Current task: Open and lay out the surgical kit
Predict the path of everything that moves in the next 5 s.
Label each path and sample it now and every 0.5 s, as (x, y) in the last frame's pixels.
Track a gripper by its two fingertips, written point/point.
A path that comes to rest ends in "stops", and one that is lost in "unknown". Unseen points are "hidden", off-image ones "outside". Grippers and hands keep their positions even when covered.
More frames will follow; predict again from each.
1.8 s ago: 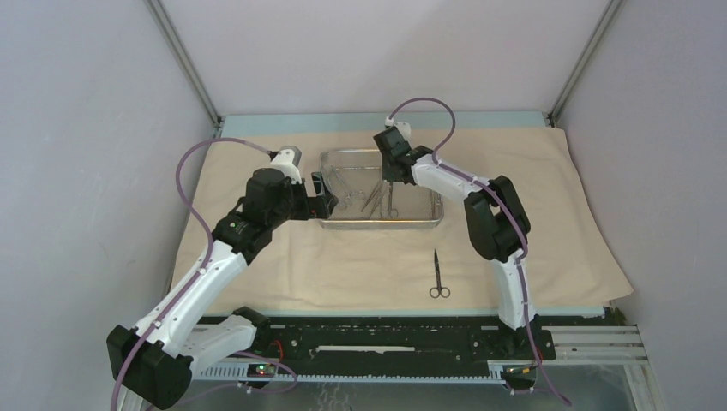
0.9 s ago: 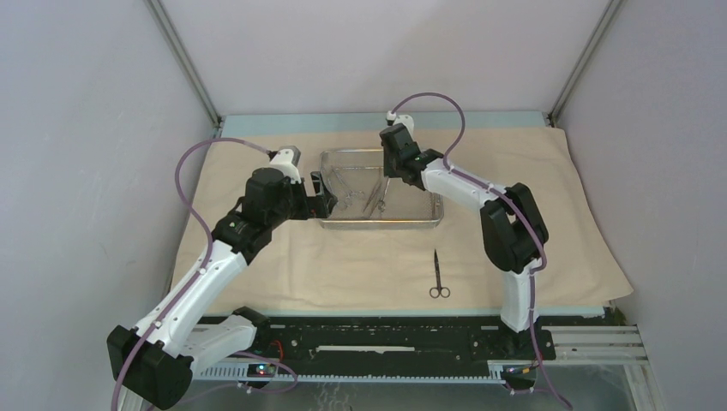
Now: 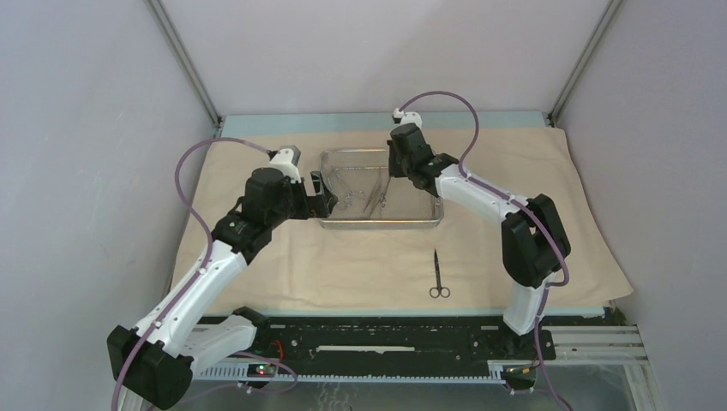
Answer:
dark surgical scissors: (387, 186) (392, 181) (401, 203) (407, 256) (406, 272) stops
robot's right gripper: (393, 164)/(393, 164) (399, 158)/(399, 158) (414, 174)/(414, 174) (420, 235)/(420, 235) (416, 251)/(416, 251) (419, 252)/(425, 253) (412, 261)/(423, 262) (408, 269)/(419, 269) (405, 271)/(416, 270) (405, 270)/(409, 270) (407, 270)/(407, 270)

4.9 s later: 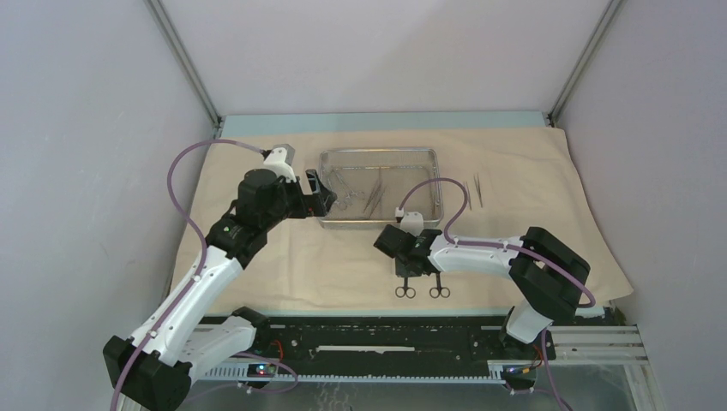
robot's right gripper: (407, 270)/(407, 270) (406, 270)/(406, 270) (406, 269)/(406, 269) (410, 270)/(410, 270) (409, 269)/(412, 268) (410, 270)/(415, 269) (410, 273)/(414, 272) (412, 272)/(413, 272) (416, 273)/(417, 273) (417, 274)/(419, 274) (416, 271)/(424, 270)

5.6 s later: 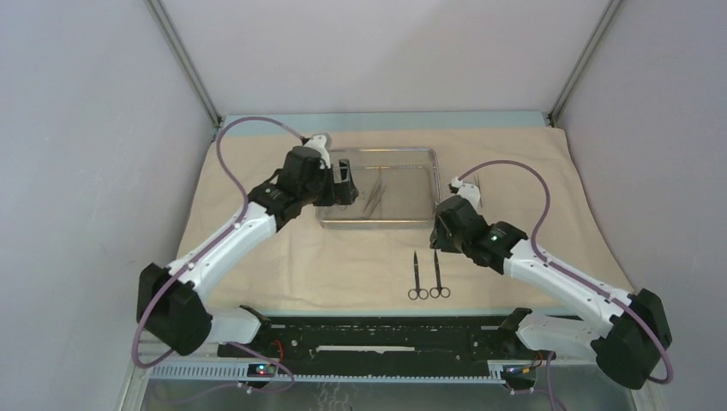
robot's left gripper: (327, 193)/(356, 192) (348, 181)/(366, 182) (361, 193)/(371, 195) (363, 198)/(369, 199) (364, 197)/(370, 198) (365, 192)/(372, 194) (364, 197)/(370, 198) (364, 201)/(369, 202) (367, 202)/(370, 203) (368, 202)/(368, 202) (365, 196)/(365, 196)
robot's right gripper: (433, 238)/(444, 239) (453, 218)/(467, 220) (458, 210)/(471, 212) (457, 210)/(471, 212) stops

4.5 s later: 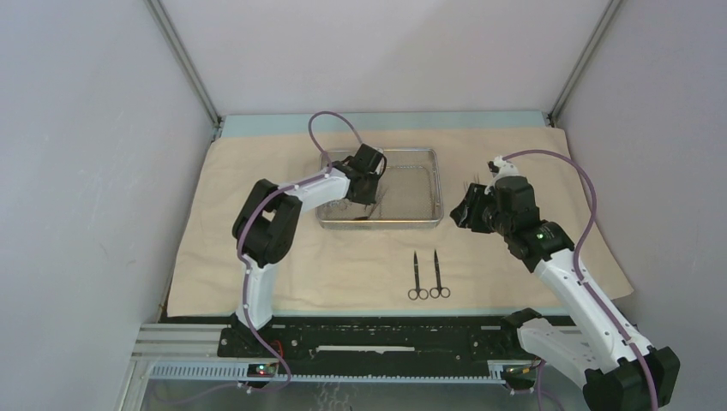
steel tweezers: (370, 196) (363, 189) (336, 190) (303, 195) (289, 196) (289, 198) (289, 199) (289, 199) (289, 199) hidden hidden
robot's left gripper: (368, 202)/(368, 202) (365, 194)/(365, 194) (316, 181)/(316, 181) (291, 196)/(291, 196) (288, 203)/(288, 203) (287, 205)/(287, 205) (284, 203)/(288, 203) (279, 182)/(287, 181) (321, 171)/(331, 172) (361, 186)/(370, 188) (367, 195)/(376, 196)

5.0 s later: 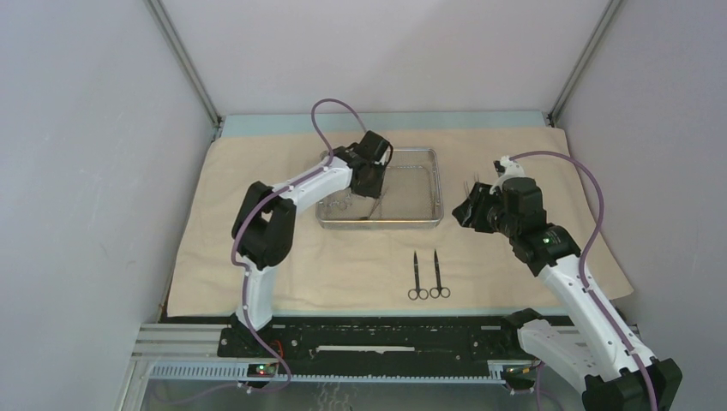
steel tweezers: (378, 202) (378, 202) (378, 202) (378, 202) (376, 202) hidden hidden hidden (296, 194) stops
robot's left gripper: (367, 195)/(376, 196) (369, 203)/(377, 205) (370, 211)/(376, 213) (373, 211)/(373, 211) (373, 211)/(373, 211) (372, 199)/(372, 199) (331, 175)/(331, 175) (294, 190)/(294, 190) (295, 203)/(295, 203) (298, 209)/(298, 209) (298, 211)/(298, 211)

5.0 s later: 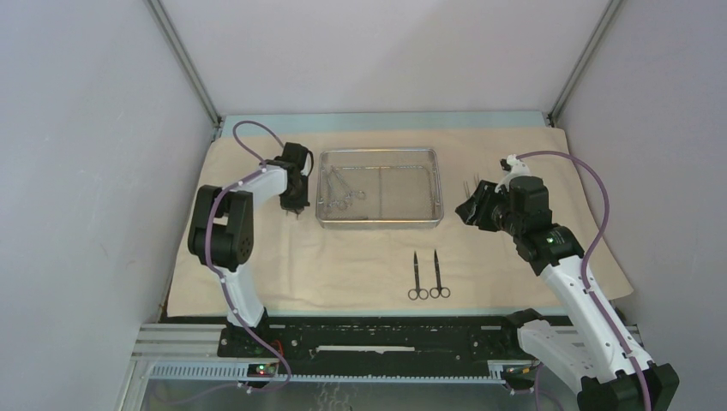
robot's left gripper: (298, 211)/(298, 211) (298, 205)/(298, 205) (297, 207)/(298, 207) (295, 208)/(299, 208) (295, 184)/(304, 183) (331, 179)/(343, 181) (343, 180)/(356, 181) (341, 183)/(351, 181) (342, 184)/(350, 182) (346, 183)/(348, 182) (353, 186)/(354, 186)

